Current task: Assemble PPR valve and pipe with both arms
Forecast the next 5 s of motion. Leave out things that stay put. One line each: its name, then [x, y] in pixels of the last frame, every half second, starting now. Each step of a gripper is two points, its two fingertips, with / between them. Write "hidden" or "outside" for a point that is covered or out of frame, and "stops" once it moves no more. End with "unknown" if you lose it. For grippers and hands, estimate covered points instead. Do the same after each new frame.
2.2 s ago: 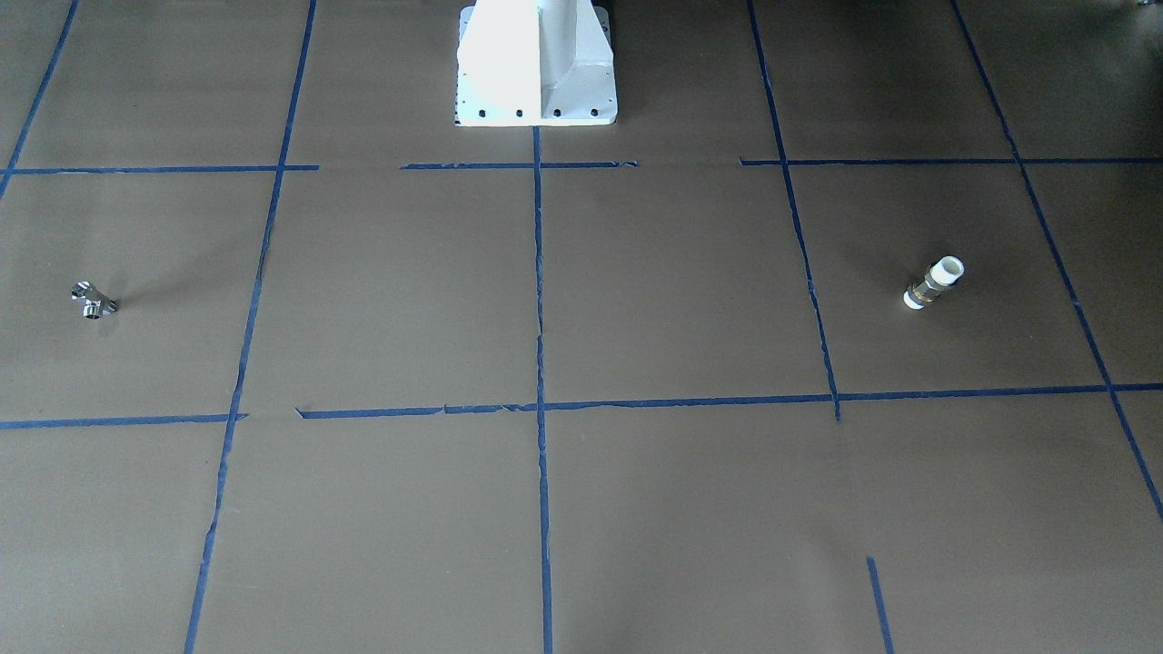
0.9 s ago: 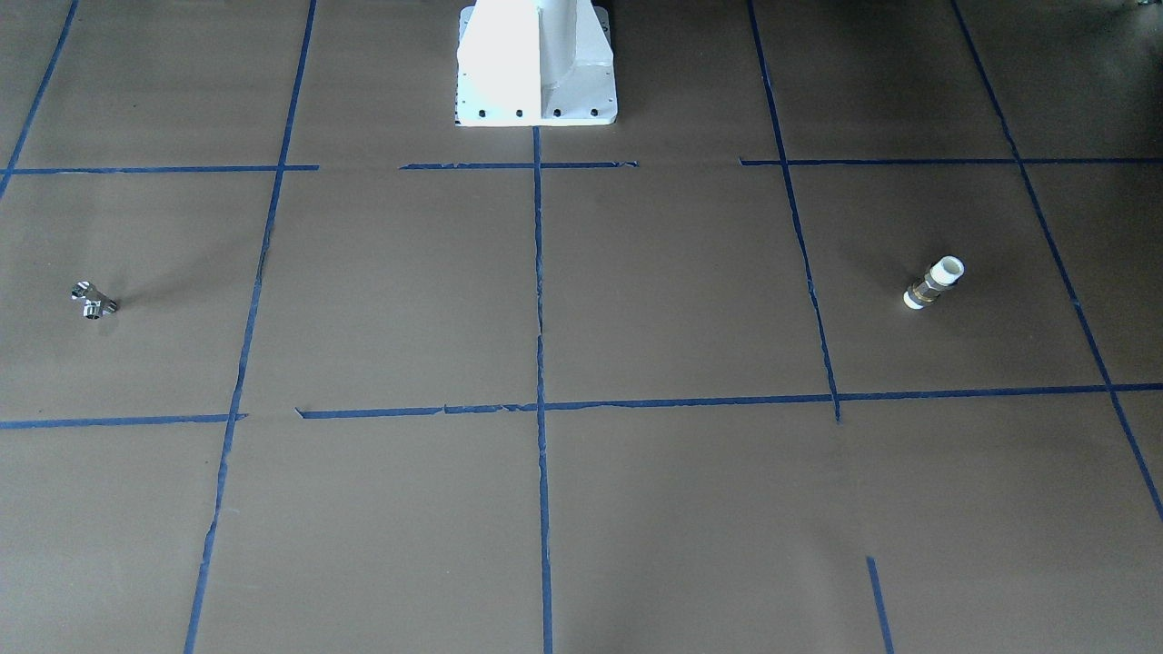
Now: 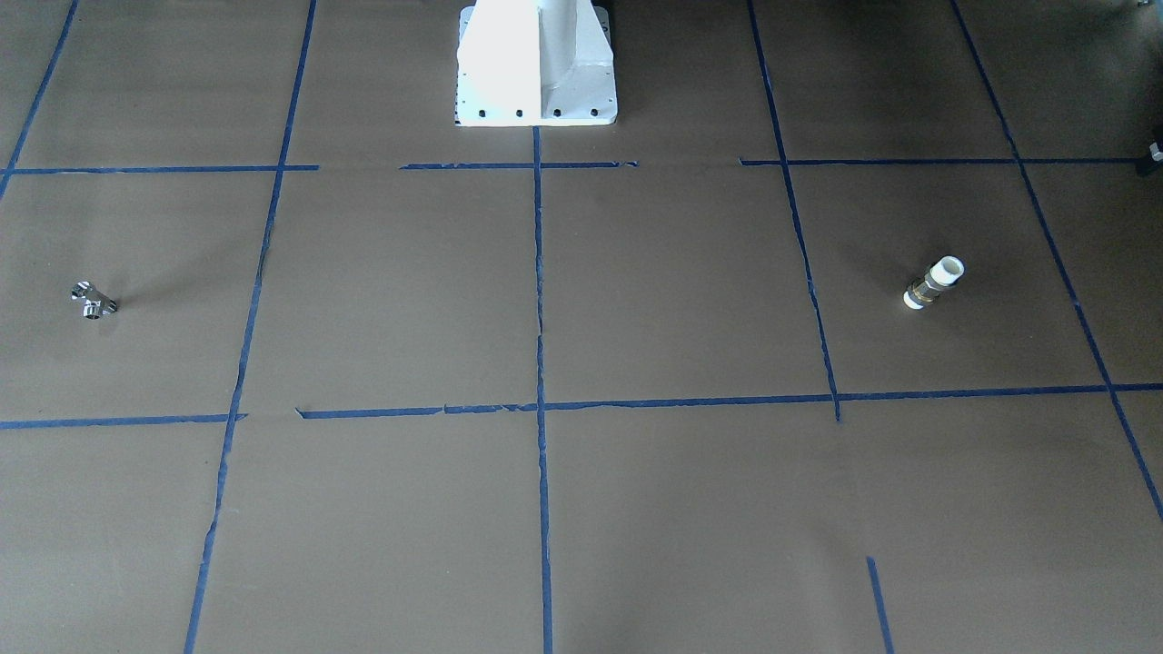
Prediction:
white PPR valve with brass middle: [932, 283] [932, 283] [932, 283] [932, 283] [932, 283] [932, 283] [932, 284] [933, 286] [894, 283] [801, 274] [714, 269]
robot's left gripper: outside/[1137, 171] [1104, 216]/[1044, 200] [1007, 238]/[949, 233] [982, 255]/[923, 253] [973, 262]/[914, 259] [970, 266]/[918, 264] [964, 269]/[921, 267] [955, 271]/[928, 270] [951, 274]/[927, 272] [889, 272]/[865, 269] [702, 243]/[677, 238]

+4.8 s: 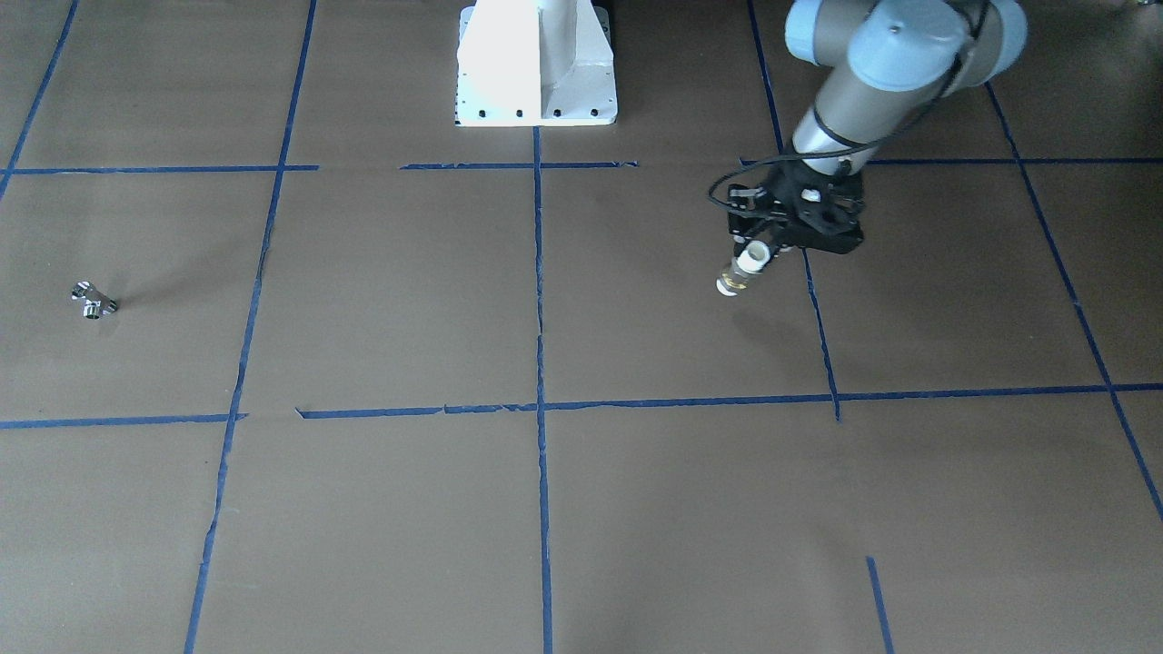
white PPR valve with brass middle: [743, 269] [665, 270] [586, 270] [528, 271] [534, 274] stops
robot's left gripper: [770, 258]/[745, 253] [617, 236]/[592, 232] [546, 257]/[521, 255] [542, 259]/[517, 257] [549, 263]/[525, 261] [555, 266]/[531, 265] [569, 256]/[507, 252] [574, 226]/[505, 217] [595, 211]/[527, 201] stops
robot's right gripper: outside outside outside outside outside outside outside outside [56, 245]/outside [96, 282]/[29, 288] [117, 292]/[53, 297]

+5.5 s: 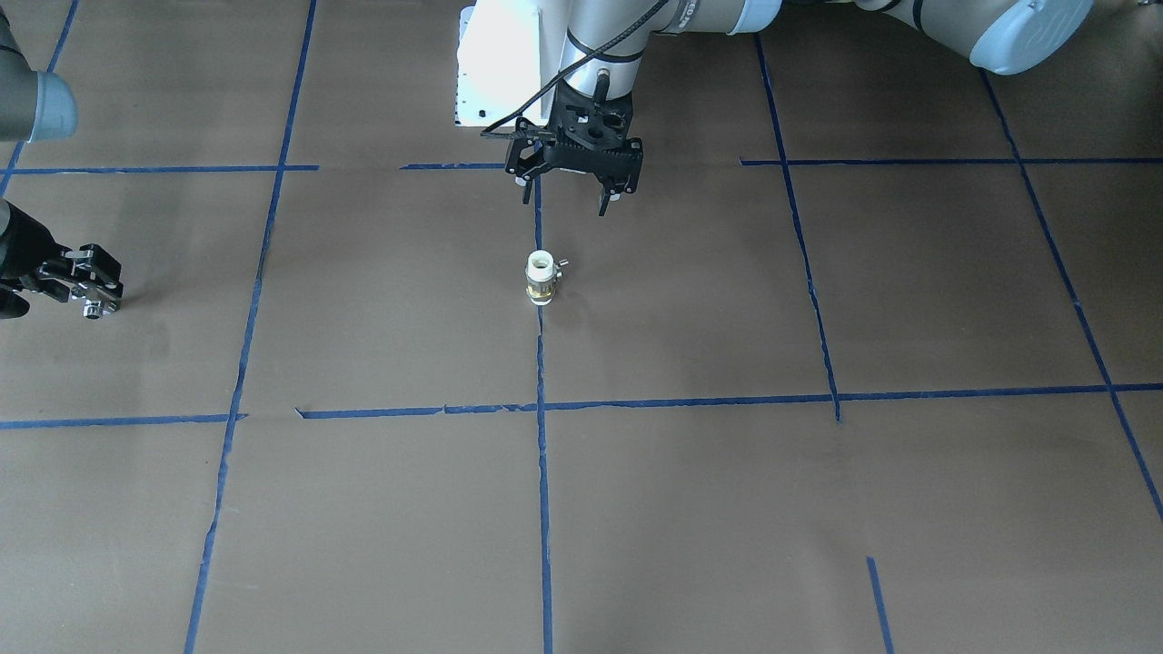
small chrome pipe fitting: [93, 300] [127, 293] [186, 284] [310, 269] [435, 253] [536, 240] [537, 244] stops
robot's left gripper: [597, 212]/[529, 201] [598, 212]/[529, 201] [605, 206]/[536, 194] [660, 192]/[591, 179] [682, 184]/[614, 172] stops
robot's right gripper: [122, 293]/[71, 297] [113, 295]/[92, 297] [216, 273]/[196, 274] [455, 230]/[435, 228] [550, 233]/[530, 230] [554, 237]/[534, 234] [553, 241]/[534, 237] [552, 243]/[532, 240] [551, 244]/[531, 241] [549, 247]/[530, 243] [562, 249]/[514, 239]

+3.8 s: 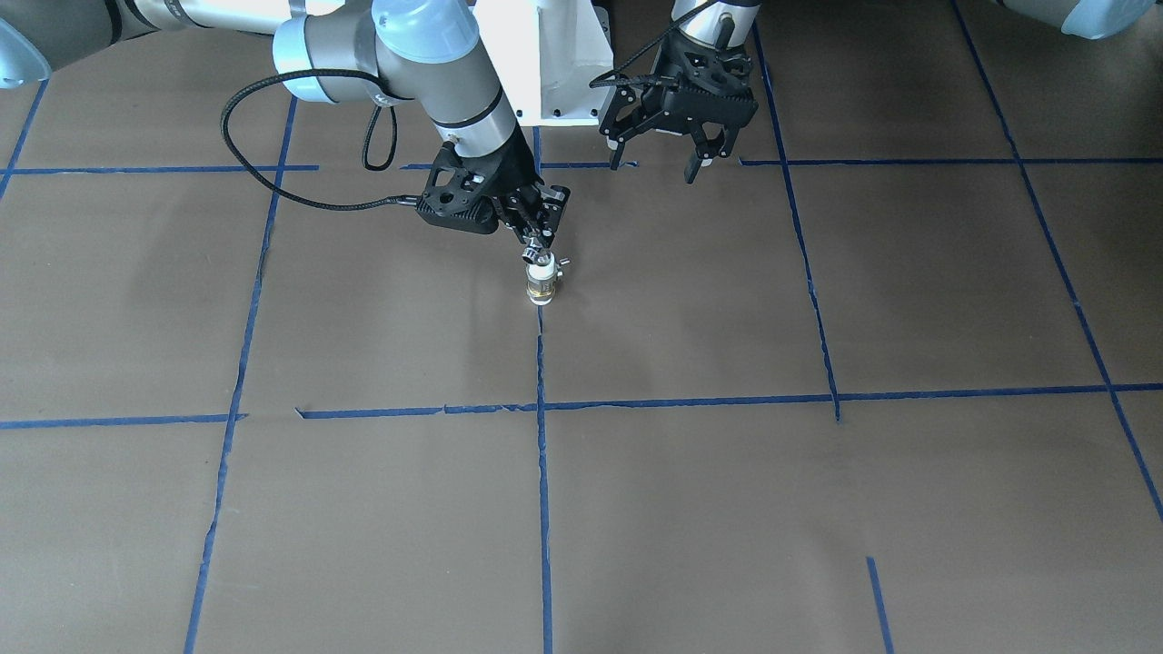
robot's left gripper: [684, 180]/[616, 168] [684, 180]/[616, 167] [684, 180]/[616, 167] [684, 178]/[616, 165] [712, 174]/[645, 162] [812, 186]/[744, 172] [965, 193]/[893, 173] [1118, 189]/[1045, 166] outside/[1107, 147] outside/[1118, 143] outside/[1137, 141]
robot's right gripper: [551, 244]/[532, 240] [550, 246]/[531, 242] [556, 249]/[522, 242] [566, 247]/[511, 237] [515, 236]/[455, 226] [285, 227]/[222, 225] [31, 232]/outside outside outside outside outside

